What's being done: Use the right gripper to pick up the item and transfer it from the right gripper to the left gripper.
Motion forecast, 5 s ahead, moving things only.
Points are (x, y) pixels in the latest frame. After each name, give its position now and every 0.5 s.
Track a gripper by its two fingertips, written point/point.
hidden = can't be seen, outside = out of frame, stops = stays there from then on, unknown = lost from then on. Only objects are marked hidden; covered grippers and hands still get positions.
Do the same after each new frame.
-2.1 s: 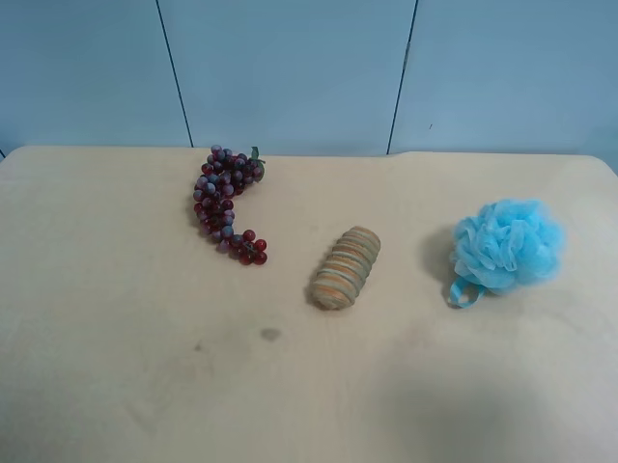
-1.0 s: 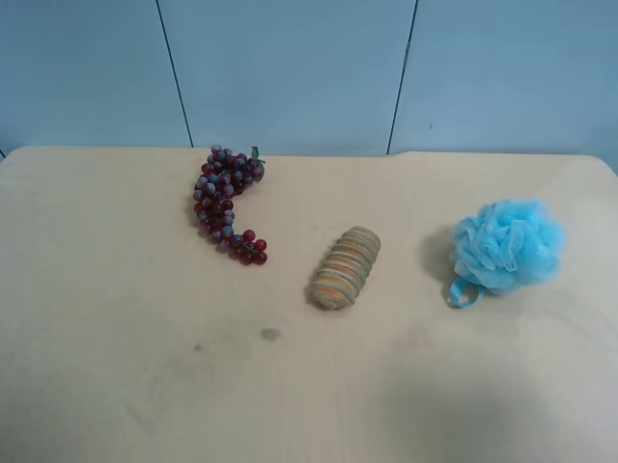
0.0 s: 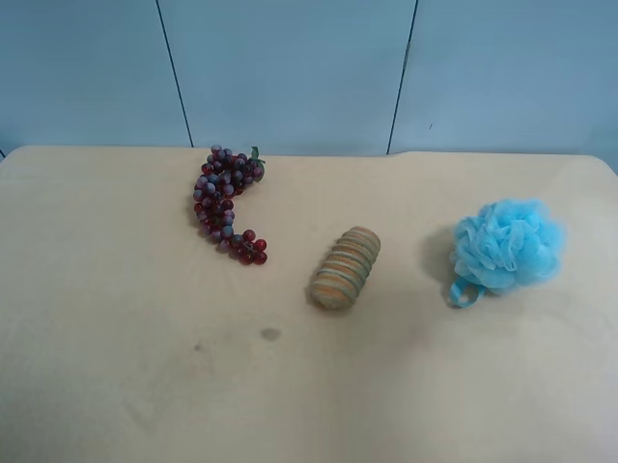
blue bath pouf: (507, 247) (507, 247) (507, 247) (507, 247) (507, 247) (507, 247) (507, 251) (505, 253) (504, 256) (503, 259) (506, 249)
right gripper: outside (587, 161)/(616, 156) (535, 174)/(616, 167) (506, 196)/(596, 187) (497, 211)/(583, 202) (483, 230)/(563, 222) (473, 249)/(552, 240) (474, 254)/(542, 247) (490, 253)/(520, 252) (500, 252)/(508, 254) (505, 238)/(513, 241)

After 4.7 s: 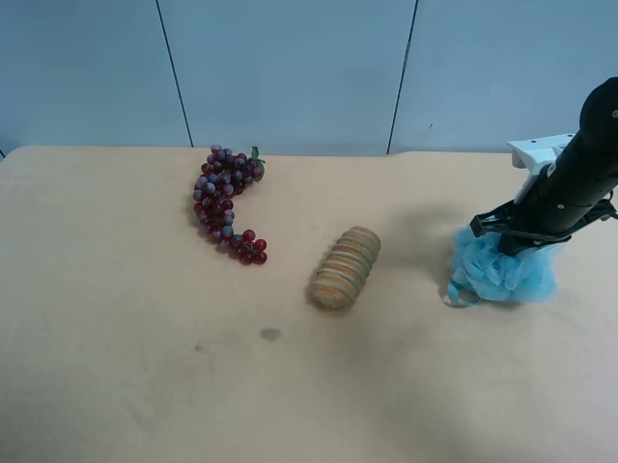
blue bath pouf: (503, 259) (509, 240) (509, 200) (435, 143) (398, 99) (390, 89) (390, 90) (390, 92) (388, 93) (385, 91) (379, 83)
left gripper: outside outside outside outside outside outside outside outside (87, 50)/(46, 92) (123, 23)/(99, 76) (169, 30)/(144, 79)
right gripper: (500, 253)/(509, 255) (509, 227)/(516, 230) (515, 181)/(522, 185) (452, 125)/(457, 130) (425, 80)/(429, 86) (420, 70)/(424, 76) (420, 71)/(424, 77) (420, 73)/(424, 78) (419, 74)/(423, 80) (417, 73)/(421, 79) (414, 63)/(418, 69)

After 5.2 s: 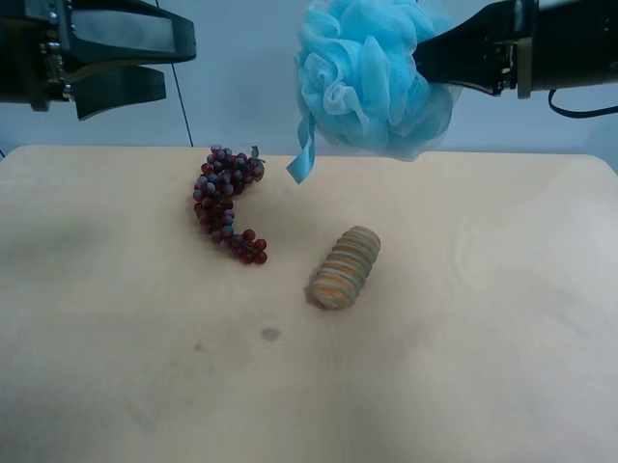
blue bath pouf: (375, 77) (370, 81) (367, 83) (345, 83) (336, 83) (336, 81) (338, 79) (341, 78) (341, 81) (299, 74) (192, 58)
left gripper: (194, 41)/(165, 85) (295, 49)/(244, 84) (342, 56)/(283, 88) (350, 56)/(291, 89) (343, 60)/(295, 84) (325, 65)/(304, 76) (315, 68)/(309, 72) (314, 68)/(308, 73) (314, 70)/(308, 75) (276, 61)/(271, 65) (176, 48)/(171, 50)
right gripper: (413, 56)/(417, 63) (412, 56)/(416, 63) (411, 56)/(415, 63) (389, 54)/(393, 61) (380, 54)/(384, 61) (378, 54)/(382, 62) (377, 53)/(381, 61) (360, 36)/(379, 56) (342, 16)/(379, 51) (363, 3)/(397, 18) (368, 11)/(380, 15)

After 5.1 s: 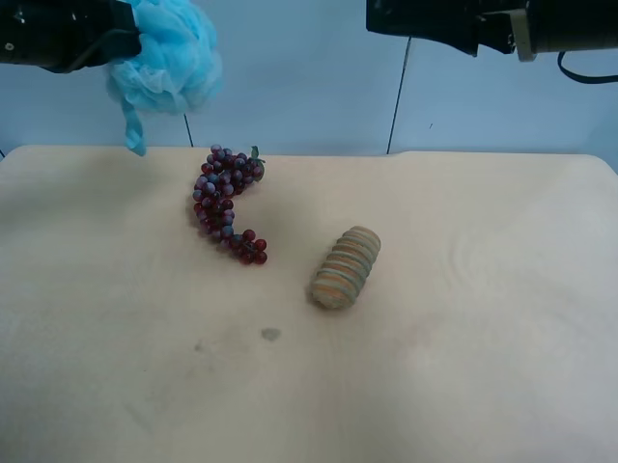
blue bath pouf: (162, 54) (108, 97) (104, 162) (110, 184) (111, 185) (110, 184) (103, 187) (93, 191) (84, 194) stops
left gripper: (147, 44)/(142, 46) (108, 85)/(103, 86) (114, 140)/(109, 141) (122, 161)/(117, 162) (127, 165)/(114, 156) (131, 166)/(108, 142) outside outside outside outside outside

